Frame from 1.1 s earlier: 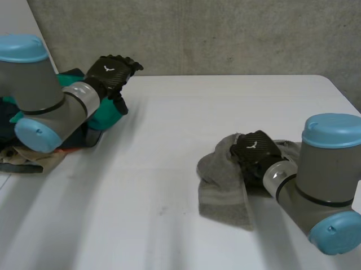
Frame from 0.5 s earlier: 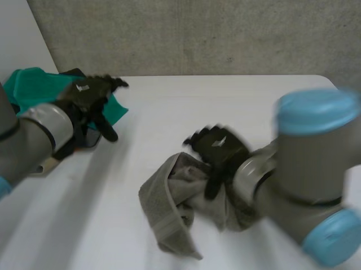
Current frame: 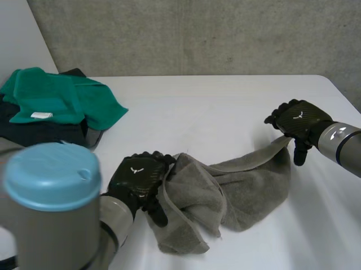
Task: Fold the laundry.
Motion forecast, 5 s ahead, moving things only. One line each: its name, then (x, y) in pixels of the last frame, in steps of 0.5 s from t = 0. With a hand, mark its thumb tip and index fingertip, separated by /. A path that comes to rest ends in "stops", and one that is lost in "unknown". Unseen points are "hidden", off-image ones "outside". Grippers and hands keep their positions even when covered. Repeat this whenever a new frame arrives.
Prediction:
grey towel: (217, 195) (211, 148) (204, 126) (199, 138) (203, 137) (202, 137) (196, 135) (216, 112) (216, 55) (201, 95) (202, 127)
left robot hand: (162, 223)/(174, 161) (147, 147)/(152, 117) (141, 121)/(149, 106) (144, 153)/(155, 128) (140, 176)/(142, 135) (145, 153)/(144, 130) (112, 129)/(115, 119) (78, 86)/(93, 72) (97, 22)/(105, 17) (112, 120)/(120, 105) (109, 163)/(119, 145)
right robot hand: (298, 163)/(266, 121) (296, 106)/(280, 85) (291, 103)/(285, 92) (287, 147)/(280, 137) (297, 147)/(290, 136) (302, 145)/(296, 135) (319, 118)/(313, 108) outside outside (308, 104)/(302, 94) (309, 142)/(303, 131)

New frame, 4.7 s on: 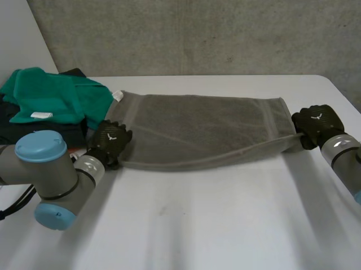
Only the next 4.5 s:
grey towel: (201, 129) (203, 126) (206, 160) (206, 164) (208, 153) (213, 153) (219, 152) (219, 154) (209, 159) (200, 164)
left robot hand: (117, 164)/(127, 143) (104, 162)/(113, 146) (85, 206)/(99, 191) (100, 173)/(112, 155) (113, 133)/(124, 111) (110, 140)/(122, 106) (107, 147)/(121, 102) (109, 151)/(123, 99) (118, 150)/(133, 97) (128, 150)/(143, 95)
right robot hand: (304, 142)/(298, 132) (313, 141)/(307, 131) (337, 183)/(325, 173) (321, 160)/(309, 146) (288, 131)/(280, 114) (255, 138)/(248, 123) (223, 146)/(216, 131) (201, 156)/(191, 138) (196, 170)/(179, 144) (191, 185)/(167, 149)

